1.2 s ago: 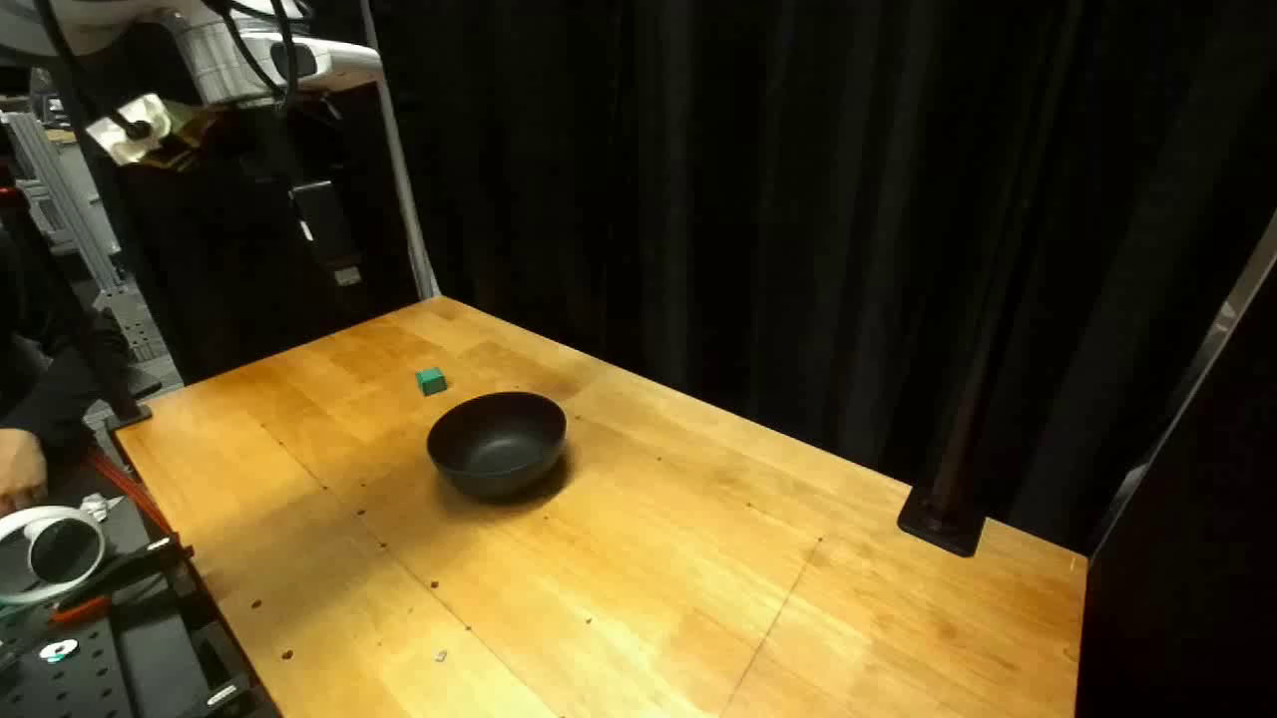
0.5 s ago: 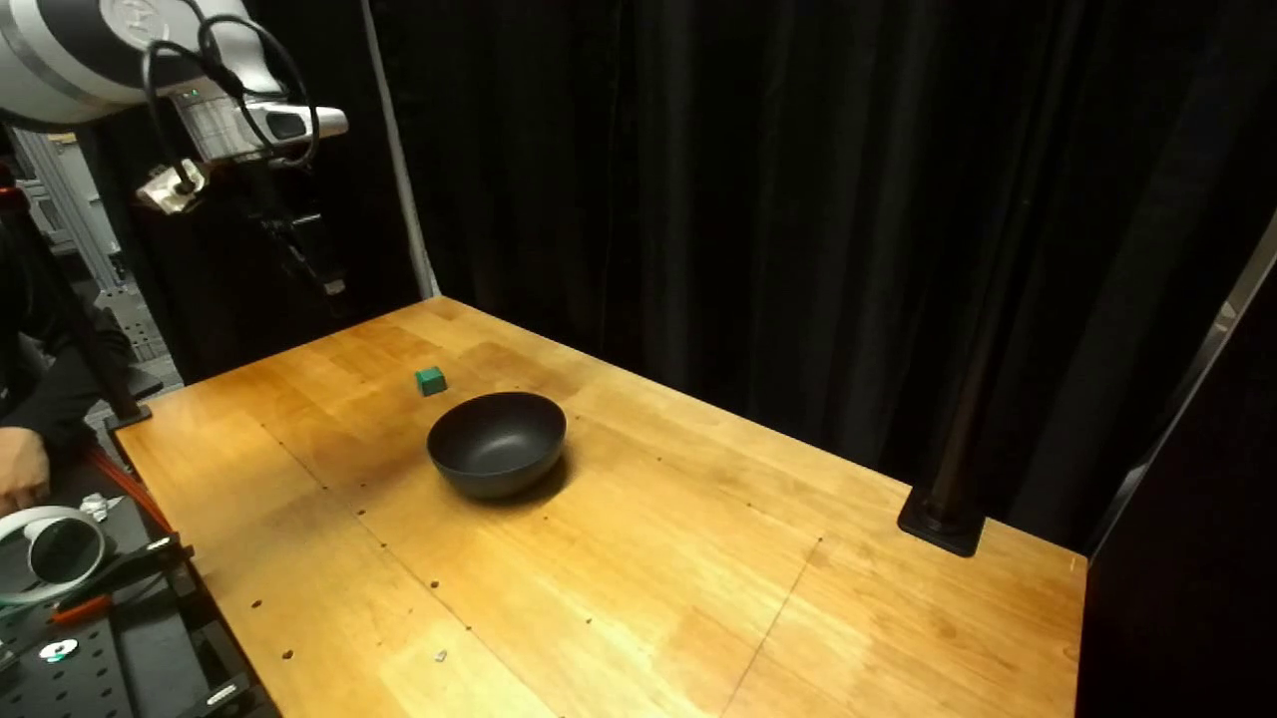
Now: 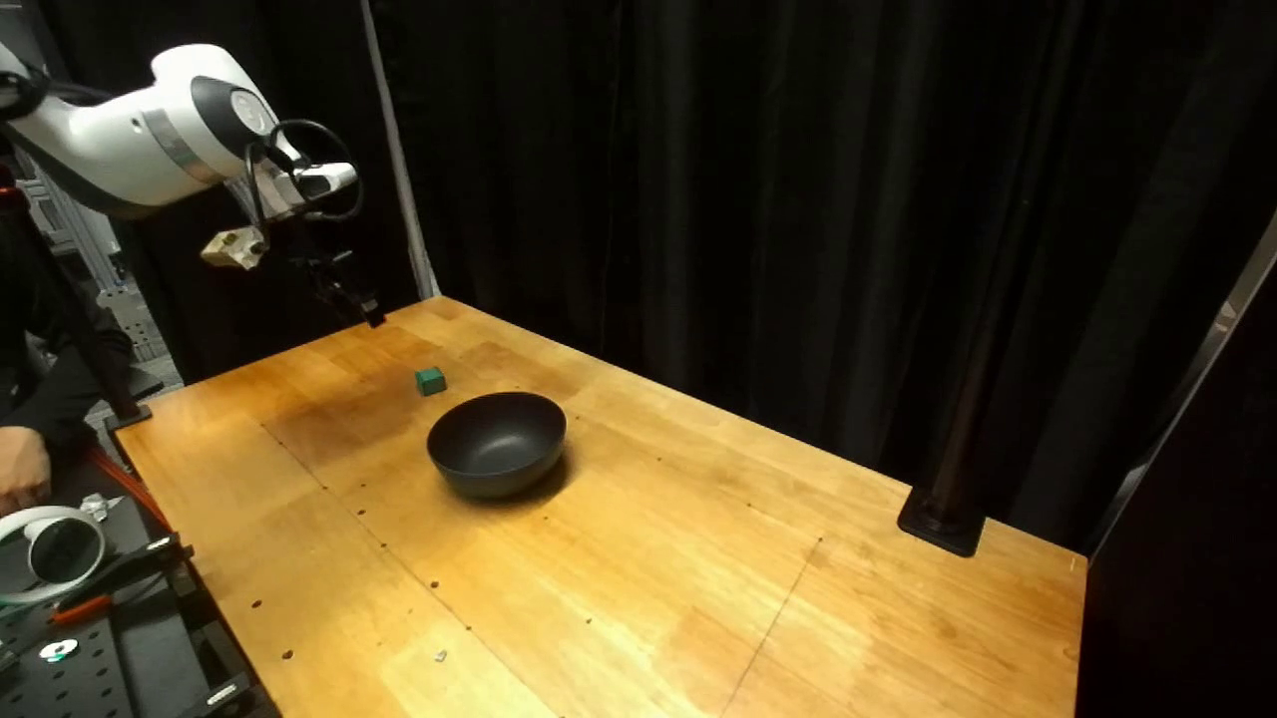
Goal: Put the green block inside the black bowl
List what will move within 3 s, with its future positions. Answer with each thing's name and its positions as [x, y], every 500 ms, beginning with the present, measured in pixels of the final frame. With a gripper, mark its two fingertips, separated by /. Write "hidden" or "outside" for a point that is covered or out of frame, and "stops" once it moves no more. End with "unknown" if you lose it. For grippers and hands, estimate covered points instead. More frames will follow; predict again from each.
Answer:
green block: [431, 381] [431, 381] [431, 381] [436, 372] [461, 343] [474, 401] [485, 451]
gripper: [382, 324]/[355, 321] [424, 369]/[399, 365] [453, 384]/[437, 379] [446, 382]/[435, 377] [487, 330]/[476, 334] [524, 346]/[511, 357] [494, 249]/[470, 266]

